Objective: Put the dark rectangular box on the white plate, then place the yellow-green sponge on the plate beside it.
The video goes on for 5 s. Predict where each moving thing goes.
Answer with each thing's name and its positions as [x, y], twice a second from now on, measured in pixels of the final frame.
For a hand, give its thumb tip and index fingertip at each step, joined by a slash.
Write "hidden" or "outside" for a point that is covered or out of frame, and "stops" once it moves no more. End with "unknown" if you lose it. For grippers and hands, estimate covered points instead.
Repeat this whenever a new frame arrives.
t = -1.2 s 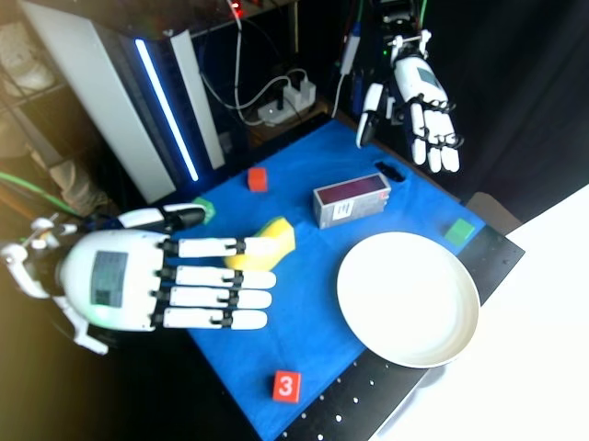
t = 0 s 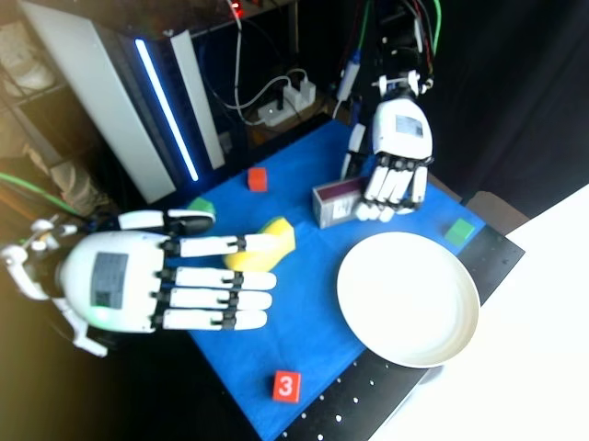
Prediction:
dark purple and grey rectangular box: [351, 200] [371, 187] [398, 230] [421, 278] [421, 296] stops
yellow-green sponge: [260, 248] [260, 248] [260, 248] [260, 248] [260, 248] [260, 248] [260, 248] [278, 244] [321, 234] [364, 227] [391, 231]
left robot hand: [212, 221]/[278, 242] [212, 222]/[279, 243] [218, 225]/[282, 246] [224, 227]/[285, 249] [227, 224]/[288, 247] [229, 219]/[294, 240] [236, 223]/[292, 243] [255, 226]/[301, 245] [298, 225]/[347, 236] [339, 226]/[394, 233] [366, 233]/[426, 247]
right robot hand: [345, 181]/[363, 218] [366, 163]/[386, 192] [391, 207]/[419, 233] [410, 253]/[450, 282] [400, 243]/[461, 301] [372, 190]/[436, 221] [348, 149]/[413, 160] [341, 135]/[410, 139] [337, 132]/[405, 132] [333, 129]/[402, 126] [334, 129]/[403, 125]

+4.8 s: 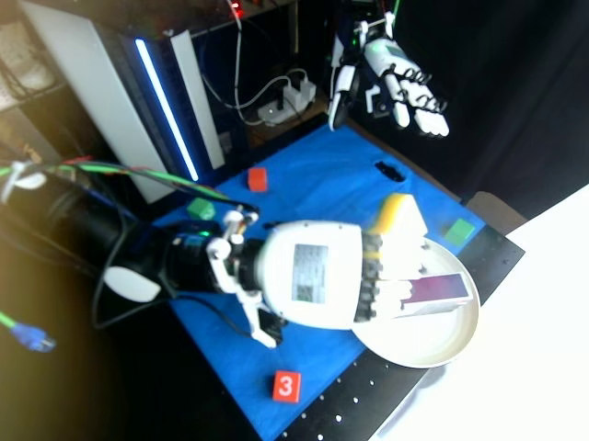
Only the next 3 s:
yellow-green sponge: [391, 230] [390, 233] [363, 277] stops
left robot hand: [361, 235]/[423, 246] [375, 230]/[429, 248] [375, 222]/[445, 252] [365, 214]/[444, 245] [311, 179]/[392, 202] [241, 160]/[297, 181] [181, 162]/[198, 189]
right robot hand: [333, 129]/[403, 125] [334, 129]/[403, 125] [333, 129]/[402, 126] [333, 129]/[403, 127] [335, 121]/[410, 109] [336, 96]/[424, 79] [337, 64]/[440, 51]

